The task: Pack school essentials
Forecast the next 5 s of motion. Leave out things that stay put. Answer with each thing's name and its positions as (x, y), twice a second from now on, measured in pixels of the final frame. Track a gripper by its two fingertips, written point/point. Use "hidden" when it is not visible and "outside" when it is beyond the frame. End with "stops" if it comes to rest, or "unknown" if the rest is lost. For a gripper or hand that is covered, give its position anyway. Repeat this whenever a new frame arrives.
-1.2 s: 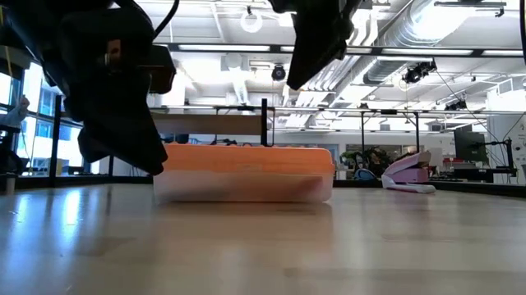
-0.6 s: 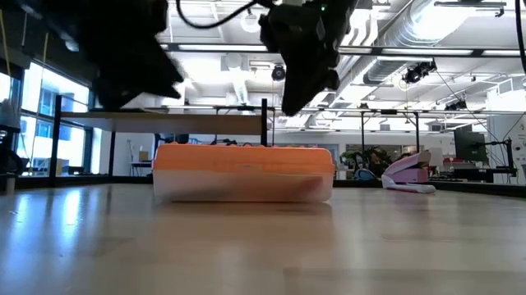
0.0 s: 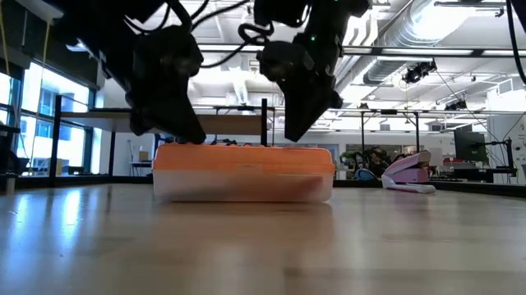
robot's left gripper: (209, 142)/(210, 140) (208, 161)/(208, 161) (208, 159)/(208, 159) (204, 158)/(204, 158) (202, 139)/(202, 138) (202, 80)/(202, 80) (163, 13)/(163, 13) outside (115, 34)/(115, 34) (123, 58)/(123, 58) (123, 57)/(123, 57)
robot's right gripper: (289, 138)/(293, 139) (300, 165)/(305, 166) (311, 160)/(317, 162) (313, 160)/(318, 161) (316, 138)/(320, 139) (302, 120)/(307, 122) (280, 66)/(284, 68) (276, 23)/(280, 26) outside/(320, 2) (355, 4)/(356, 8) (393, 26)/(392, 31)

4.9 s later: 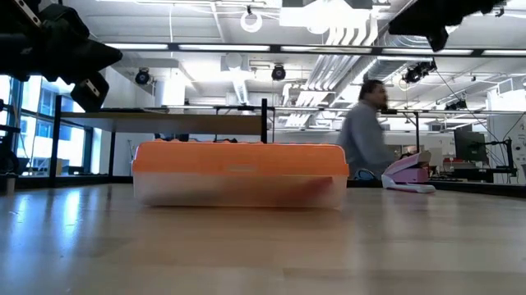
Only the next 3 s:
robot's right gripper: (387, 25)/(387, 30) (409, 39)/(406, 45) (411, 71)/(408, 77) (409, 76)/(406, 82) stops

